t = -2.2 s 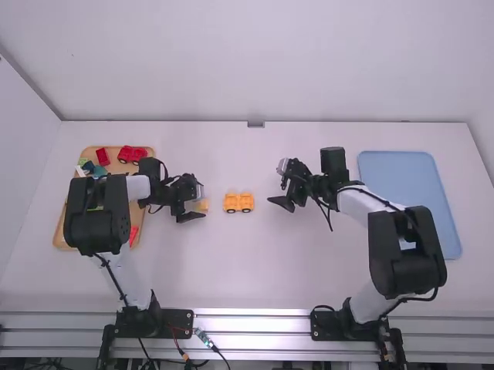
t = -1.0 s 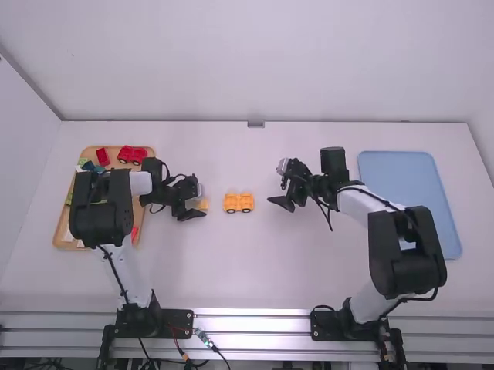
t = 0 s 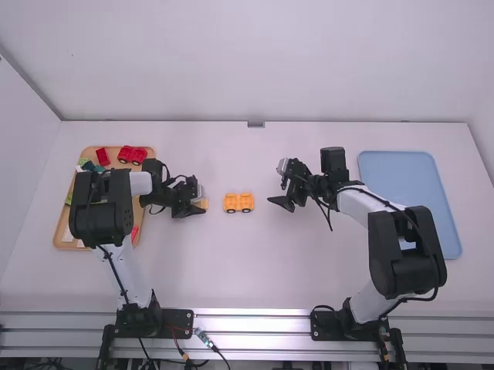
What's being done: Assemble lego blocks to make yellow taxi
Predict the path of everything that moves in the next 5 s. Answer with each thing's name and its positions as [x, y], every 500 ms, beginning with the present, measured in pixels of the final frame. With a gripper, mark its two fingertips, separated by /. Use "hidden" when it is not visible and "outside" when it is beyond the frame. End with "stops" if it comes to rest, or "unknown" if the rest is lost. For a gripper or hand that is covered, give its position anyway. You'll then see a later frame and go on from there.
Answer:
pale yellow lego brick: [203, 205] [203, 205] [203, 205] [203, 205] [203, 205] [202, 202] [208, 199] [213, 199] [216, 197] [219, 195] [227, 197]
robot's left gripper: [204, 200]/[205, 211] [204, 200]/[205, 212] [204, 197]/[205, 209] [204, 199]/[205, 208] [204, 201]/[204, 208] [204, 200]/[204, 208] [210, 195]/[208, 202] [217, 194]/[216, 202] [218, 193]/[217, 200] [221, 191]/[220, 198] [229, 194]/[228, 201]
robot's right gripper: [268, 198]/[277, 170] [268, 198]/[277, 170] [268, 199]/[277, 170] [268, 199]/[277, 170] [268, 199]/[277, 170] [268, 199]/[277, 170] [267, 205]/[274, 177] [254, 213]/[258, 186] [251, 212]/[250, 186] [245, 210]/[246, 183] [242, 215]/[244, 189]

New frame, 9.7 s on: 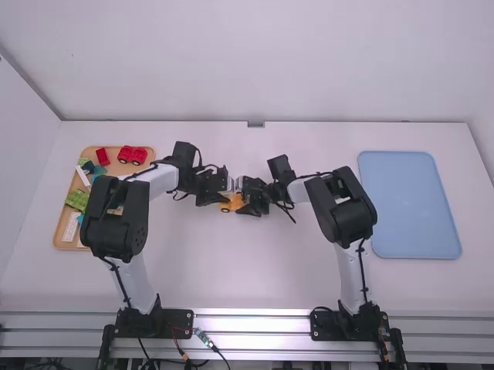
robot's left gripper: [229, 192]/[229, 200] [230, 197]/[230, 204] [230, 195]/[230, 203] [229, 200]/[229, 208] [228, 200]/[228, 208] [229, 201]/[229, 208] [230, 199]/[230, 207] [230, 201]/[230, 209] [230, 201]/[230, 209] [231, 200]/[231, 212] [232, 196]/[231, 214]

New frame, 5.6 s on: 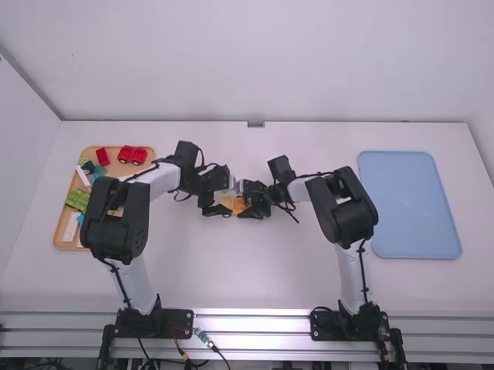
robot's left gripper: [232, 185]/[232, 212] [231, 195]/[231, 203] [232, 196]/[232, 196] [230, 199]/[230, 199] [230, 202]/[230, 202] [230, 202]/[230, 202] [235, 203]/[235, 203] [234, 203]/[234, 203] stops

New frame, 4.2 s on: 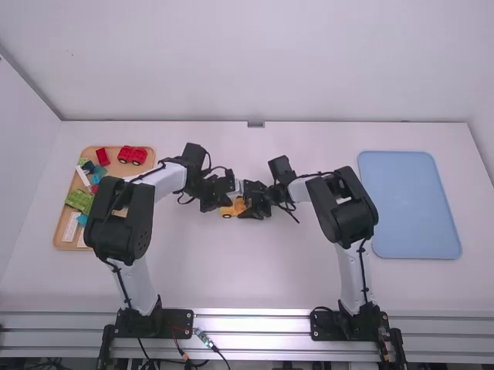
pale yellow lego brick: [227, 206] [228, 205] [228, 204] [231, 201] stops
robot's left gripper: [231, 205]/[231, 205] [231, 204]/[231, 204] [232, 202]/[232, 202] [226, 206]/[226, 206] [223, 184]/[223, 184] [205, 159]/[213, 183] [188, 155]/[206, 174] [128, 172]/[161, 176] [119, 190]/[152, 186] [92, 215]/[124, 201] [78, 224]/[111, 210]
robot's right gripper: [239, 214]/[239, 199] [240, 214]/[240, 199] [241, 213]/[240, 198] [242, 213]/[242, 197] [244, 211]/[244, 195] [247, 217]/[248, 191] [257, 203]/[260, 176] [261, 188]/[271, 163] [273, 171]/[292, 153] [285, 166]/[306, 150] [283, 166]/[305, 150]

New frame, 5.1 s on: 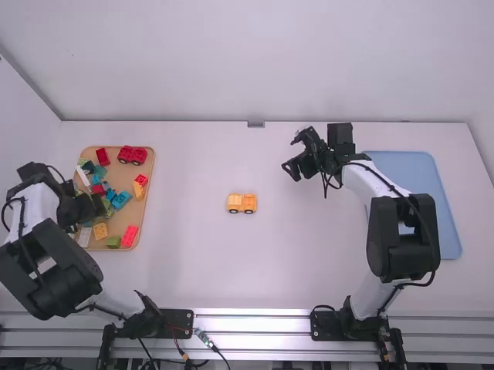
square yellow lego brick: [100, 231] [100, 231] [100, 231] [100, 231] [100, 231] [100, 231] [100, 231] [102, 226] [115, 204] [159, 177] [203, 169]
robot's left gripper: [72, 228]/[104, 213] [80, 228]/[106, 212] [86, 233]/[113, 219] [89, 241]/[114, 227] [91, 238]/[110, 227] [95, 240]/[110, 232] [98, 238]/[106, 233] [100, 241]/[108, 236] [106, 216]/[114, 212] [155, 181]/[162, 181] [203, 171]/[206, 174]
robot's right gripper: [283, 166]/[304, 151] [269, 172]/[290, 156] [270, 172]/[291, 156] [270, 172]/[291, 156] [270, 174]/[291, 158] [270, 174]/[291, 158] [271, 176]/[291, 159] [271, 176]/[291, 159] [268, 172]/[288, 154] [256, 172]/[269, 151] [249, 176]/[254, 155]

